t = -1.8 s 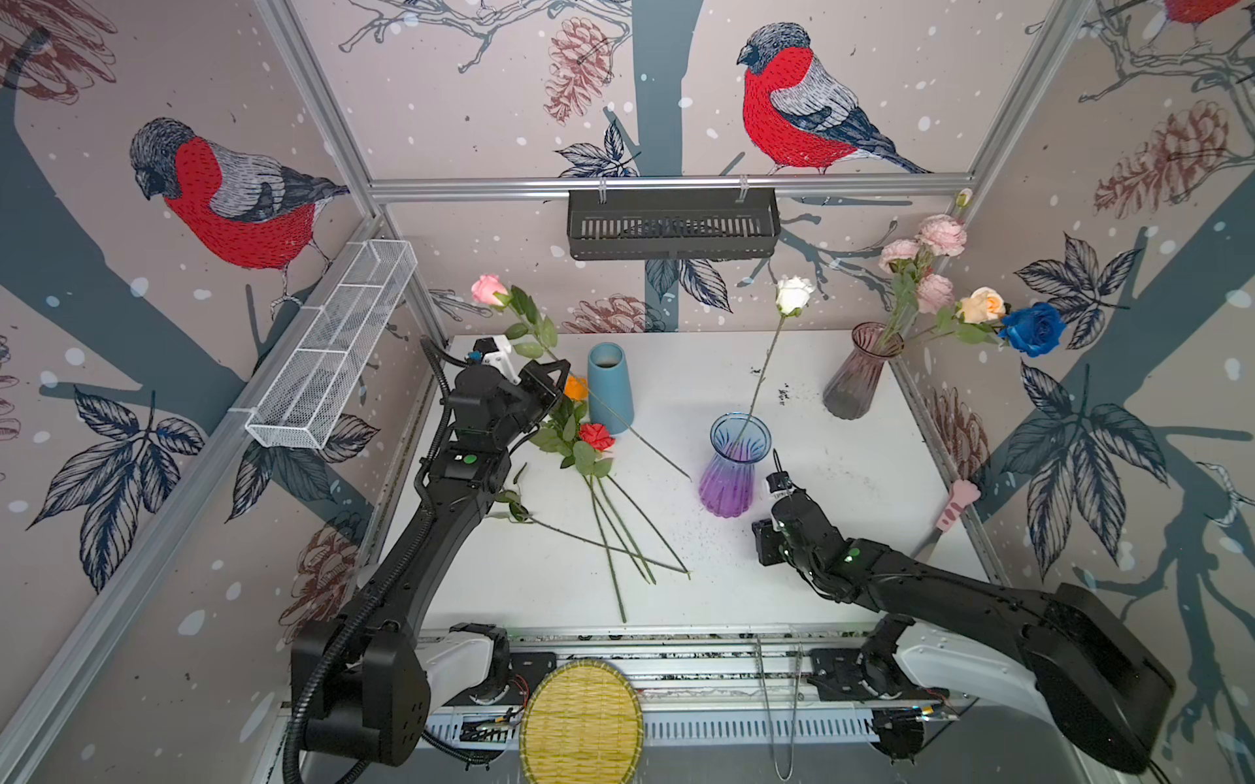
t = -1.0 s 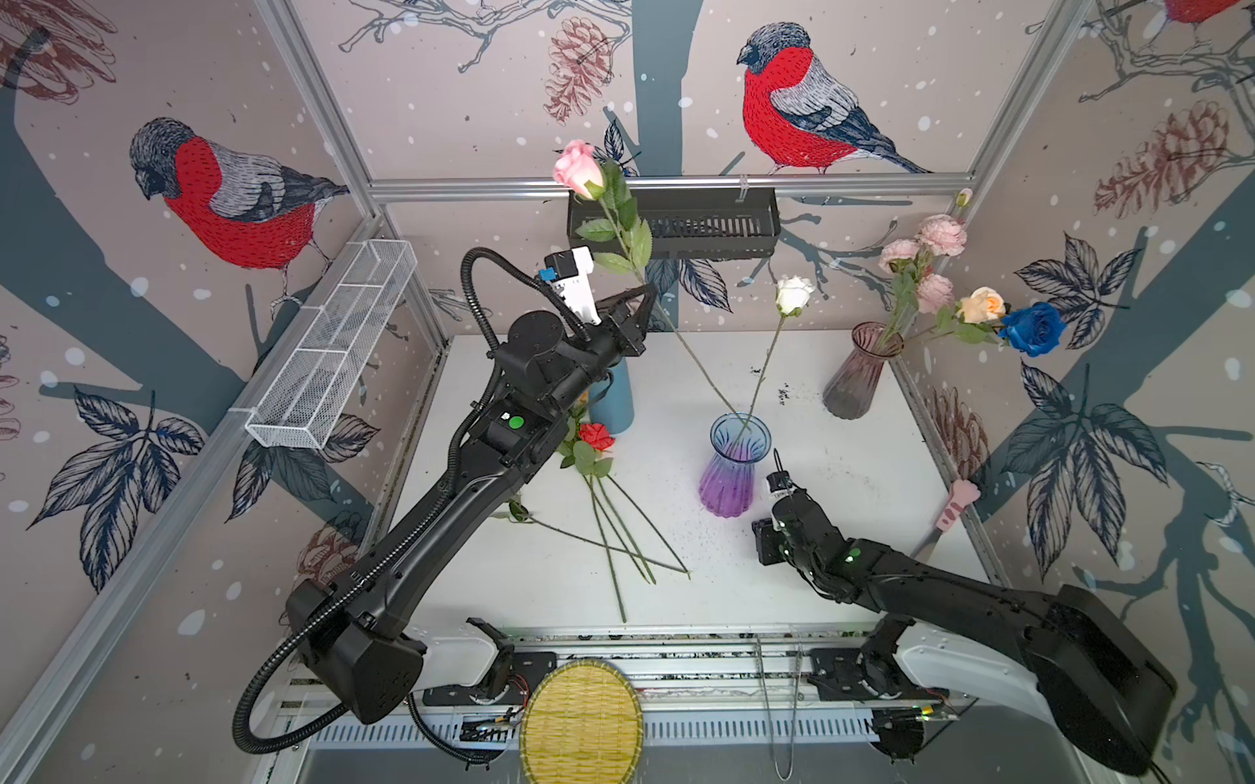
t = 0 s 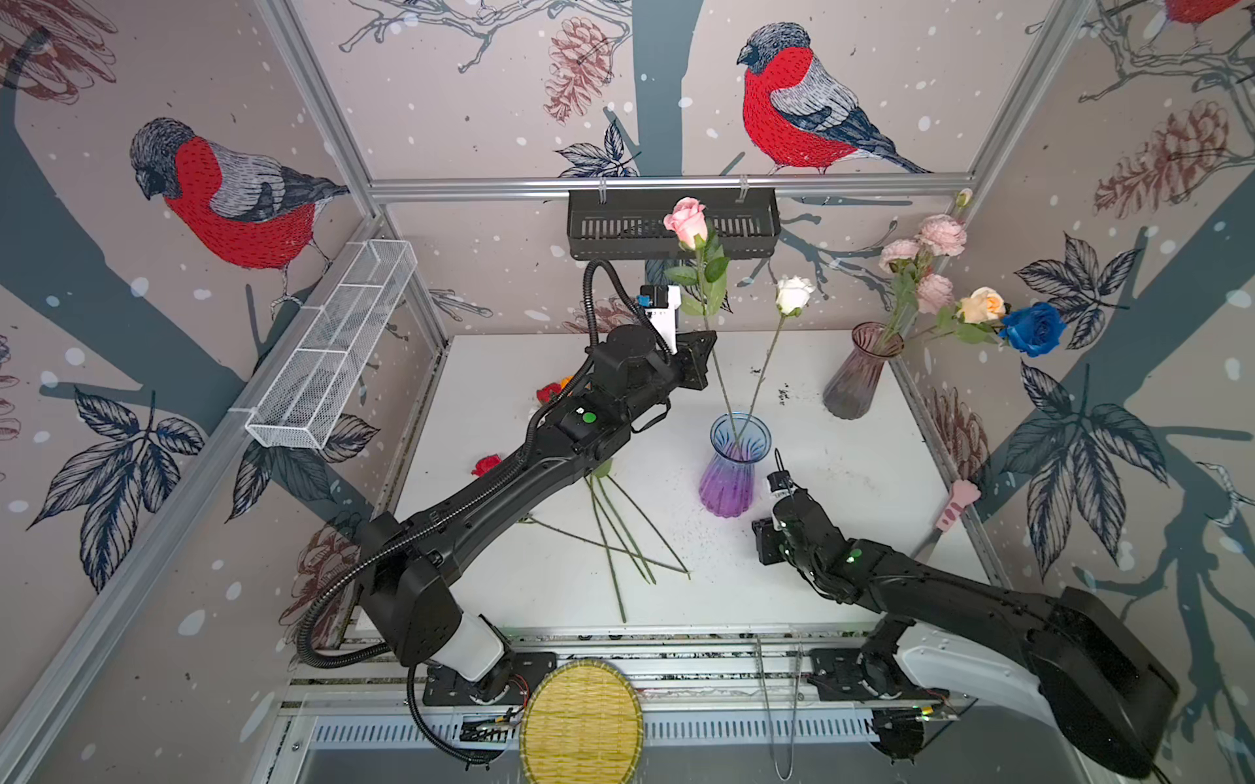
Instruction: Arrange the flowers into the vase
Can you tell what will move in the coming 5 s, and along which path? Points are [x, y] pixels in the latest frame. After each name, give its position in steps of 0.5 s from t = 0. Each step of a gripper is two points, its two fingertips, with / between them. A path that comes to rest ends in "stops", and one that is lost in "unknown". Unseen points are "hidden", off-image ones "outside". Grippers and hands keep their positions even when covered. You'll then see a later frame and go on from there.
pink rose: [706, 302] [730, 323] [737, 357] stops
robot's left gripper: [713, 334]/[716, 334] [730, 352]/[734, 353] [701, 354]/[717, 356] [627, 388]/[640, 386] [588, 407]/[600, 403] [554, 429]/[578, 428] [527, 461]/[555, 461] [506, 460]/[535, 459] [492, 462]/[521, 459] stops
robot's right gripper: [752, 525]/[764, 523] [752, 525]/[764, 523] [752, 525]/[764, 523] [752, 525]/[764, 523] [748, 527]/[759, 524] [692, 577]/[702, 568] [606, 573]/[617, 562] [611, 505]/[623, 498] [594, 526]/[607, 519] [599, 522]/[610, 517] [593, 501]/[597, 499]

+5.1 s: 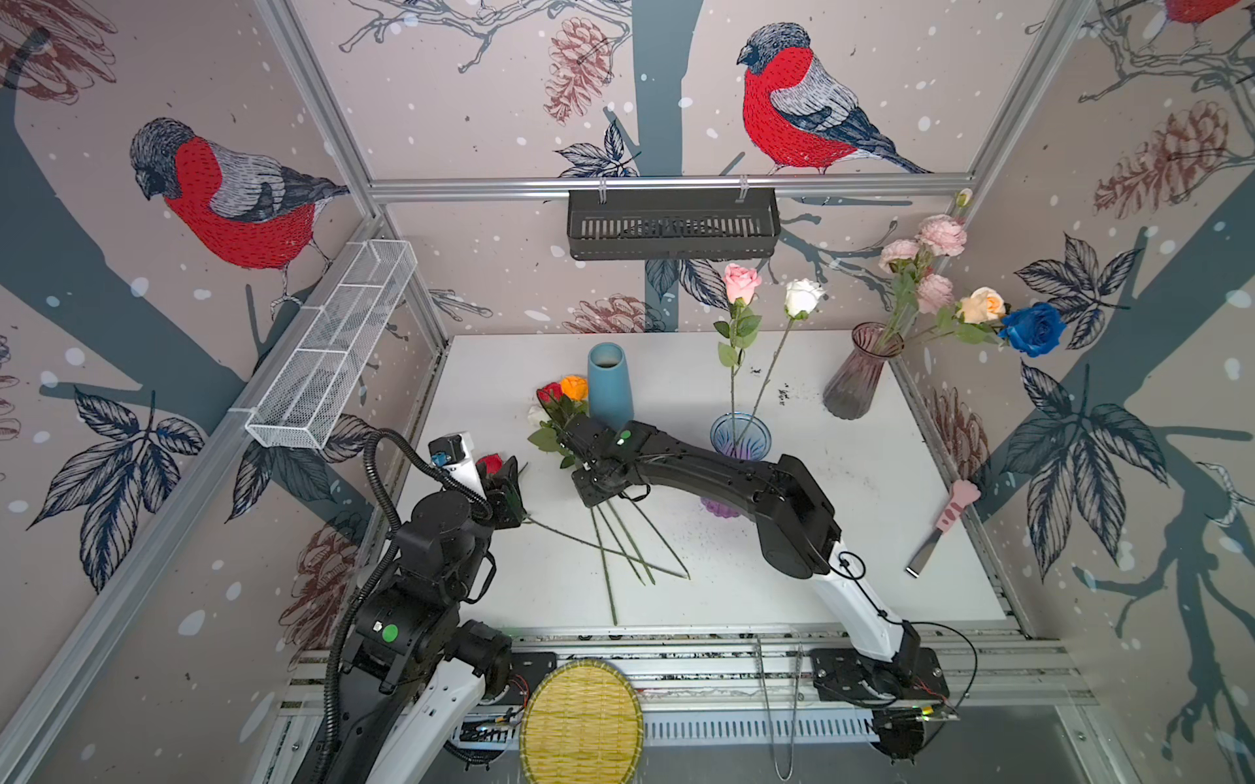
red rose with large leaves: [588, 468] [587, 470] [584, 472] [583, 472] [584, 471] [582, 465] [561, 457] stops
orange rose: [588, 480] [588, 480] [588, 480] [586, 480] [586, 480] [584, 476] [573, 449] [577, 463] stops
coral red rose: [610, 496] [610, 496] [608, 497] [606, 498] [606, 498] [602, 488] [598, 465] stops
robot's right gripper: [591, 490]/[595, 488] [611, 498]/[619, 493] [602, 506]/[612, 501] [592, 501]/[602, 496] [601, 510]/[608, 506] [600, 494]/[603, 493] [594, 469]/[597, 467] [597, 472]/[604, 468] [590, 496]/[597, 491] [588, 525]/[595, 520] [591, 524]/[593, 523]

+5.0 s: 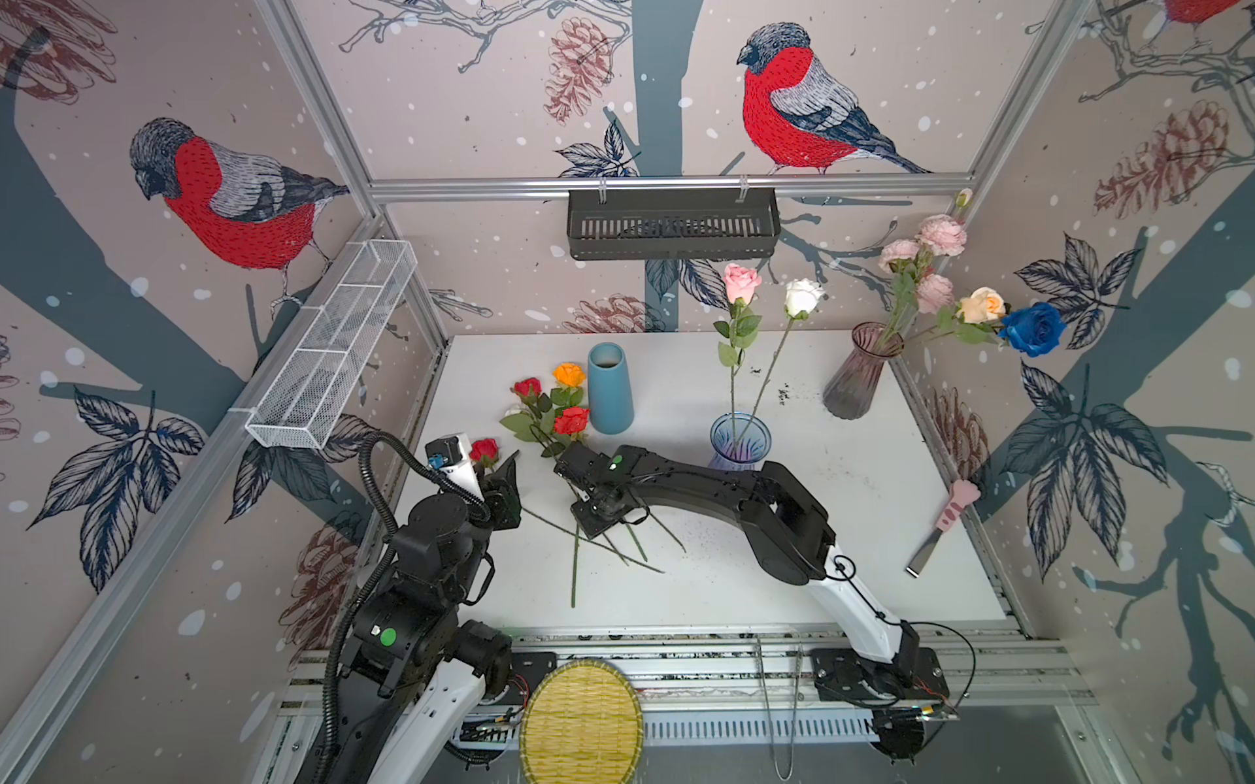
red rose with large leaves: [563, 457] [553, 433] [550, 411] [552, 398] [553, 387] [552, 384] [541, 367] [556, 316] [620, 256] [707, 280] [727, 342]
robot's left gripper: [484, 464]/[513, 459] [486, 464]/[515, 459] [534, 460]/[562, 459] [563, 436]/[581, 433] [568, 410]/[574, 407] [570, 407]/[573, 405] [563, 392]/[564, 392] [590, 344]/[591, 345] [654, 296]/[657, 297] [718, 308]/[721, 310] [734, 364]/[737, 366]
robot's right gripper: [591, 524]/[593, 522] [585, 492]/[587, 491] [588, 484]/[590, 483] [607, 480]/[609, 478] [619, 502]/[621, 500] [618, 506]/[620, 504] [662, 475]/[701, 455] [805, 441]/[847, 444] [803, 470]/[845, 488] [800, 462]/[844, 477] [796, 463]/[839, 475]

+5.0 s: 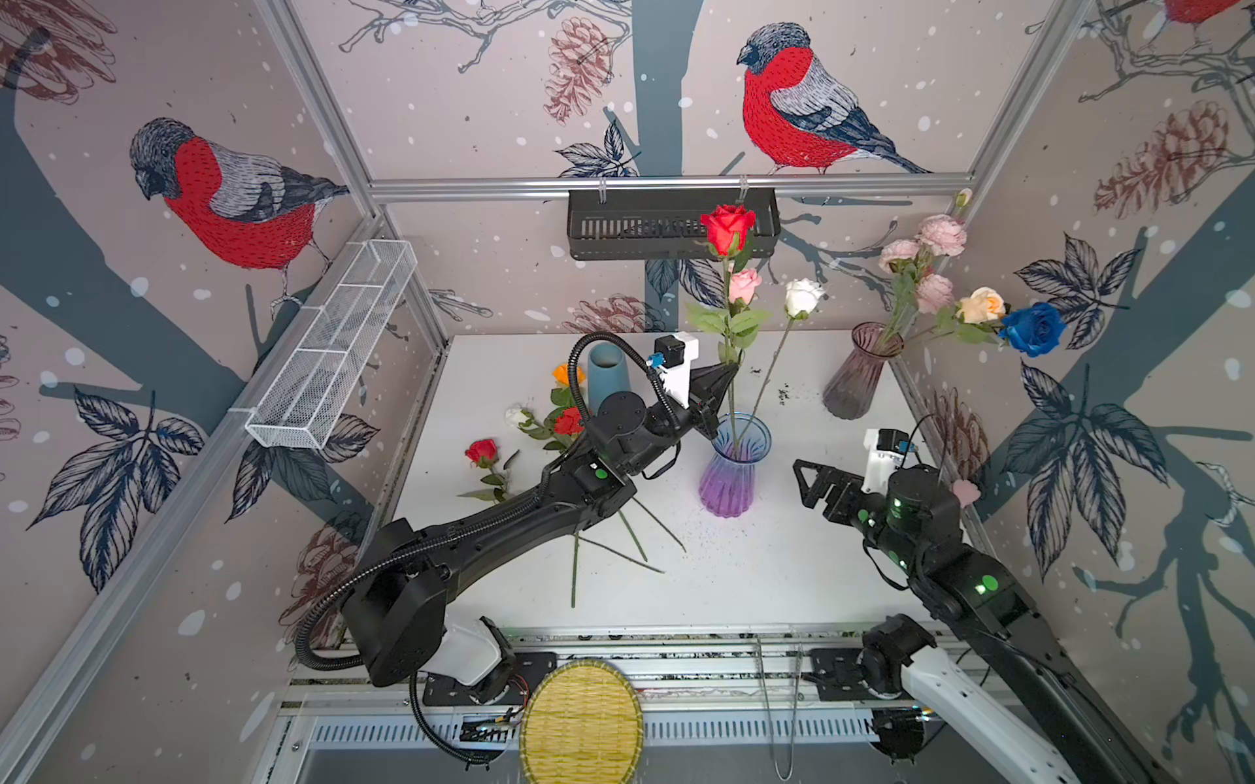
pink rose: [737, 357] [737, 357] [737, 357] [737, 357] [737, 356] [737, 354] [755, 344] [770, 324] [788, 305] [804, 290] [820, 296]
red rose with large leaves: [730, 339] [697, 390] [688, 398] [688, 398] [689, 398] [690, 396] [699, 373] [710, 342] [725, 314] [739, 292] [755, 286]
large white rose: [771, 368] [771, 368] [771, 368] [771, 368] [771, 368] [771, 365] [789, 357] [801, 340] [812, 323] [824, 310] [829, 321]
blue and purple glass vase: [733, 466] [733, 466] [733, 466] [733, 466] [733, 466] [733, 465] [741, 454] [746, 431] [752, 405] [757, 384] [761, 382]
robot's left gripper: [734, 364]/[737, 366] [653, 401]/[701, 419] [549, 441]/[602, 456] [493, 475]/[549, 485] [510, 478]/[567, 486] [498, 480]/[555, 486] stops
robot's right gripper: [796, 463]/[839, 475] [795, 465]/[838, 476] [754, 472]/[789, 449] [719, 520]/[728, 471] [732, 468]/[736, 449] [736, 466]/[739, 452] [736, 454]/[739, 445] [734, 424]/[738, 417] [743, 391]/[748, 385] [743, 378]/[750, 370] [742, 382]/[753, 368]

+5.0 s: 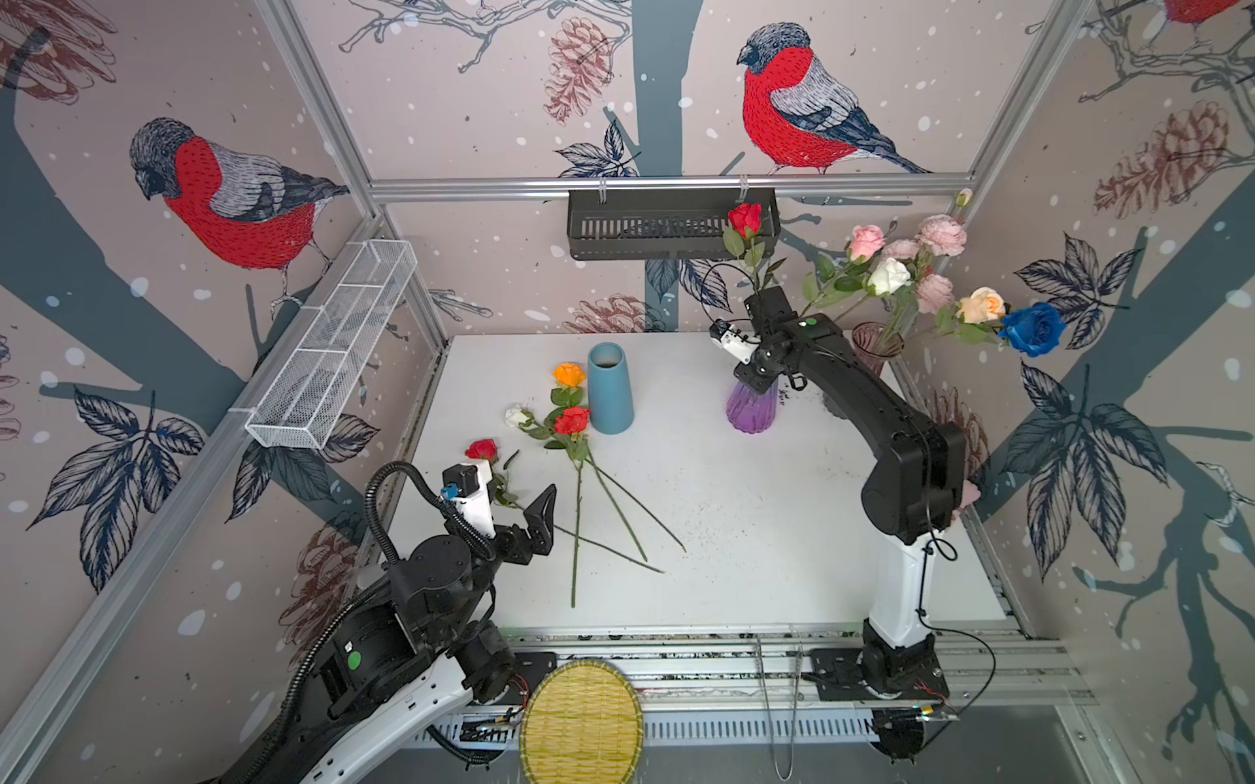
robot's left gripper: [498, 482]/[554, 487] [499, 482]/[555, 488] [499, 482]/[555, 489] [497, 482]/[553, 489] [498, 482]/[553, 489] [499, 482]/[555, 489] [495, 482]/[551, 488] [474, 484]/[529, 484] stops
robot's right gripper: [742, 382]/[753, 368] [743, 384]/[755, 368] [753, 378]/[767, 362] [752, 370]/[765, 355] [754, 364]/[766, 352] [744, 365]/[778, 332] [686, 343]/[728, 310] [607, 328]/[644, 322] [605, 349]/[626, 347] [620, 359]/[636, 357] [630, 382]/[644, 378]

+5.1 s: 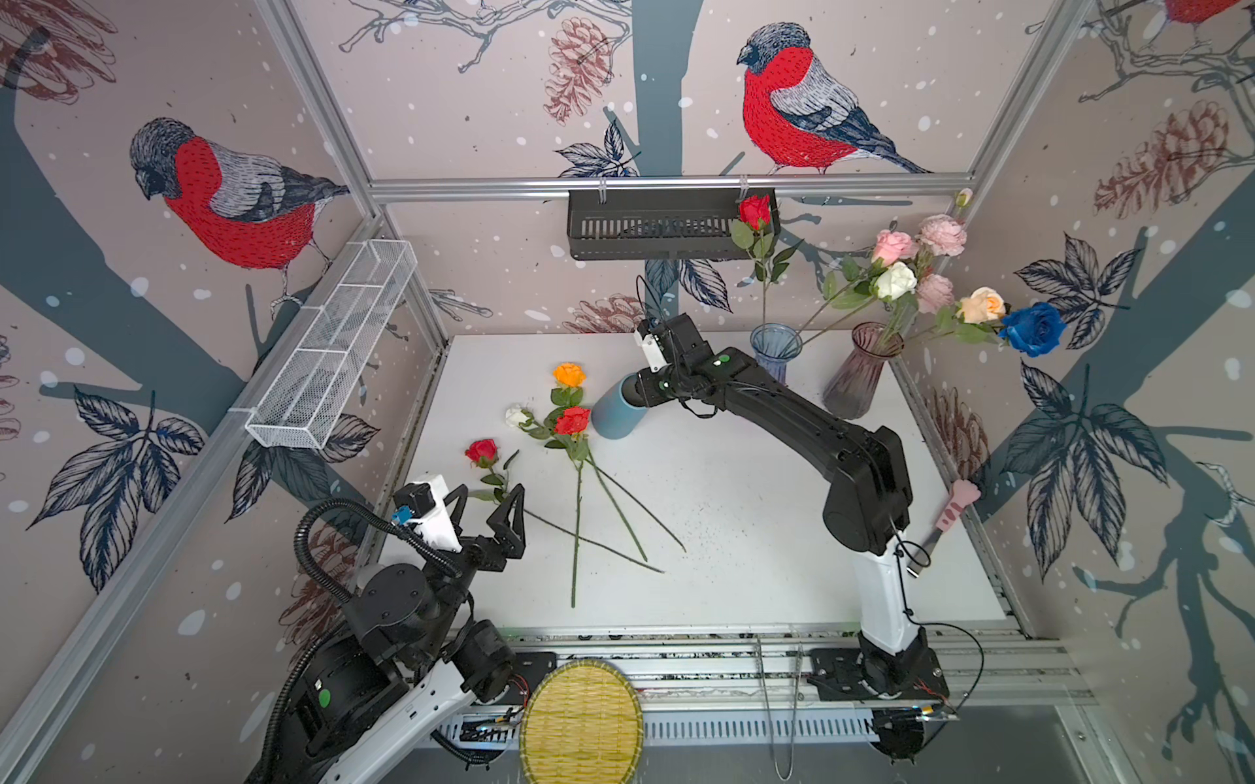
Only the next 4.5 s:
teal ceramic vase: [624, 406] [638, 428] [661, 446] [673, 455] [668, 450] stops
robot's left gripper: [468, 486]/[522, 487] [468, 486]/[521, 487] [472, 486]/[524, 488] [471, 486]/[523, 488] [470, 487]/[521, 489] [471, 486]/[521, 488] [506, 478]/[562, 484] [550, 508]/[595, 495] [557, 489]/[582, 478] [586, 478]/[604, 471]
robot's right gripper: [635, 387]/[645, 384] [661, 395]/[667, 393] [694, 425]/[699, 420] [680, 430]/[684, 425] [664, 422]/[675, 407] [663, 403]/[678, 387] [730, 409]/[787, 383] [772, 497]/[818, 499] [765, 512]/[806, 516] [762, 518]/[804, 519]

